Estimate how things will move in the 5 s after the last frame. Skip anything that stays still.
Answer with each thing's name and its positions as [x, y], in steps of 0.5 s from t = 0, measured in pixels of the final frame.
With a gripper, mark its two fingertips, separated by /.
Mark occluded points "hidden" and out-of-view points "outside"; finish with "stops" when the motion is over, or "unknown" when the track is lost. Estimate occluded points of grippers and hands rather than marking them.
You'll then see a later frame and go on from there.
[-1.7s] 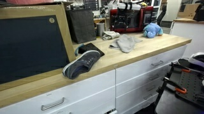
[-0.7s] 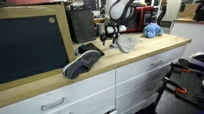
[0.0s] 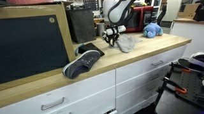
grey cloth: [125, 43] [124, 43] [123, 44] [121, 45] stops
gripper: [113, 45]/[110, 46] [114, 45]/[114, 45] [111, 41]/[110, 41] [110, 39]/[108, 40] [110, 31]/[103, 31] [121, 31]/[113, 31] [128, 32]/[120, 33] [132, 33]/[124, 34] [134, 30]/[125, 30] [138, 29]/[129, 29] [137, 29]/[128, 29]

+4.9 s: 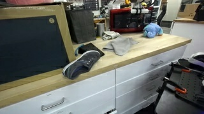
grey cloth: [121, 45] [121, 45] [121, 45] [121, 45] [121, 45] [121, 45] [122, 44] [128, 43] [131, 42] [131, 41] [131, 39]
gripper: [137, 29]/[128, 29] [138, 31]/[130, 30] [138, 35]/[130, 34] [136, 37]/[129, 35] [136, 39]/[129, 38] [133, 41]/[129, 40] [130, 39]/[129, 39] [139, 33]/[139, 33] [140, 32]/[139, 32] [136, 30]/[135, 30] [134, 27]/[134, 27]

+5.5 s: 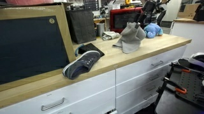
grey cloth: [131, 39] [128, 42] [126, 48] [126, 50] [126, 50] [126, 50] [126, 50] [126, 50] [126, 49] [126, 49] [126, 46]
gripper: [136, 28]/[136, 28] [130, 29]/[131, 29] [124, 25]/[126, 24] [128, 29]/[125, 27] [134, 36]/[129, 35] [140, 39]/[134, 38] [141, 43]/[134, 42] [142, 45]/[135, 43] [139, 46]/[135, 45] [135, 44]/[134, 44] [132, 38]/[131, 38]

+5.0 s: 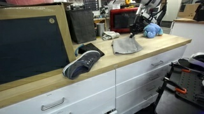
grey cloth: [126, 46] [126, 42] [125, 40] [126, 40] [127, 40] [126, 41] [127, 44] [129, 46] [131, 48] stops
gripper: [132, 38]/[131, 38] [130, 34]/[130, 34] [128, 32]/[128, 31] [130, 31]/[130, 31] [130, 33]/[130, 33] [131, 37]/[132, 37] [137, 40]/[138, 41] [143, 41]/[146, 42] [142, 32]/[146, 30] [136, 29]/[134, 27] [138, 26]/[132, 25]

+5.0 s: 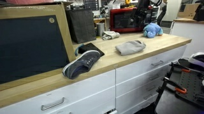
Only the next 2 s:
gripper: [138, 26]/[132, 25] [145, 19]/[136, 21] [155, 10]/[144, 14] [155, 0]/[143, 2] outside

